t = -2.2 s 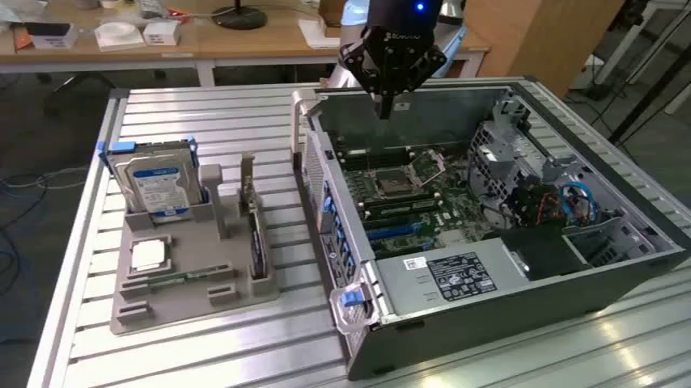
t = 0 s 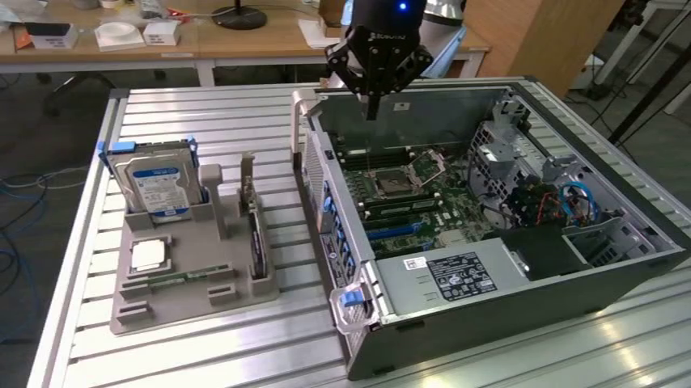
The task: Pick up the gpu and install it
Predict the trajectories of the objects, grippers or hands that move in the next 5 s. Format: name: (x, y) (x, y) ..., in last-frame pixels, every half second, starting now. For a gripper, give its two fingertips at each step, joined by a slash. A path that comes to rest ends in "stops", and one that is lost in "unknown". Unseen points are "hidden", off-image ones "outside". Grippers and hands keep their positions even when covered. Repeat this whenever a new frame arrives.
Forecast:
gripper: (368, 117)/(367, 117) (359, 118)/(358, 118) (352, 118)/(351, 118) (345, 119)/(345, 119) (338, 119)/(338, 120) (331, 120)/(331, 120) (323, 121)/(322, 121) (314, 122)/(314, 122) (306, 122)/(305, 122) (296, 123)/(295, 123) (289, 124)/(288, 124)

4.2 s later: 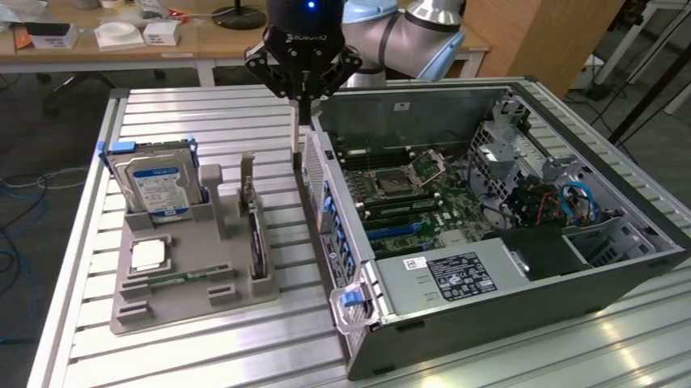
gripper: (302, 123)/(301, 123) (293, 123)/(293, 123) (286, 124)/(285, 124) (277, 125)/(276, 125) (267, 126)/(266, 126) (256, 127)/(255, 127) (244, 128)/(244, 128) (238, 128)/(237, 128) stops

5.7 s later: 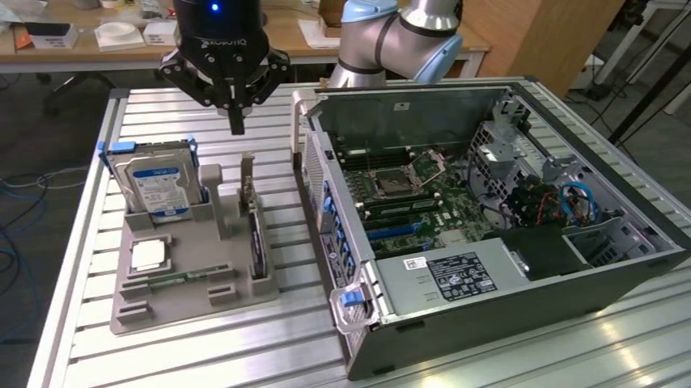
gripper: (238, 132)/(238, 132) (244, 132)/(232, 133) (252, 131)/(224, 133) (252, 133)/(224, 134) (253, 136)/(224, 137) (253, 140)/(225, 141) (254, 143)/(225, 145) (254, 146)/(225, 148) stops

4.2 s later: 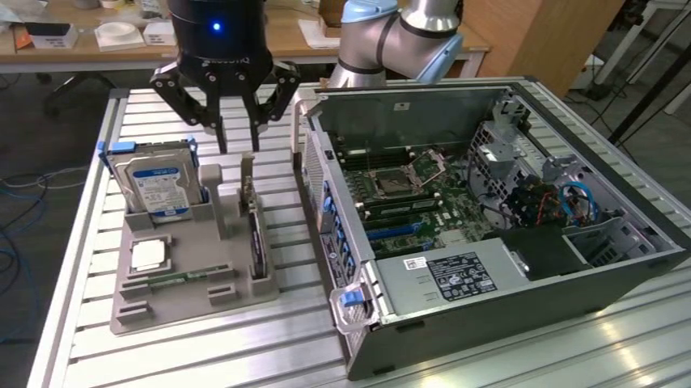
gripper: (254, 149)/(225, 151) (254, 151)/(225, 152) (255, 152)/(226, 154) (255, 157)/(226, 159) (258, 163)/(230, 165) (259, 168)/(231, 170) (259, 173)/(231, 175) (260, 177)/(232, 179) (260, 180)/(232, 183) (261, 184)/(233, 187) (261, 187)/(233, 190)

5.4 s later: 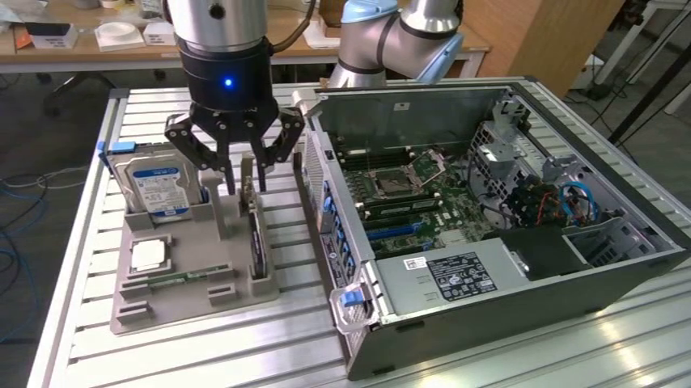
gripper: (261, 189)/(234, 192) (261, 191)/(234, 194) (261, 192)/(234, 194) (262, 192)/(234, 195) (262, 196)/(235, 199) (262, 201)/(235, 204) (262, 205)/(236, 209) (262, 210)/(237, 213) (263, 214)/(237, 218) (263, 218)/(238, 222) (264, 222)/(239, 227)

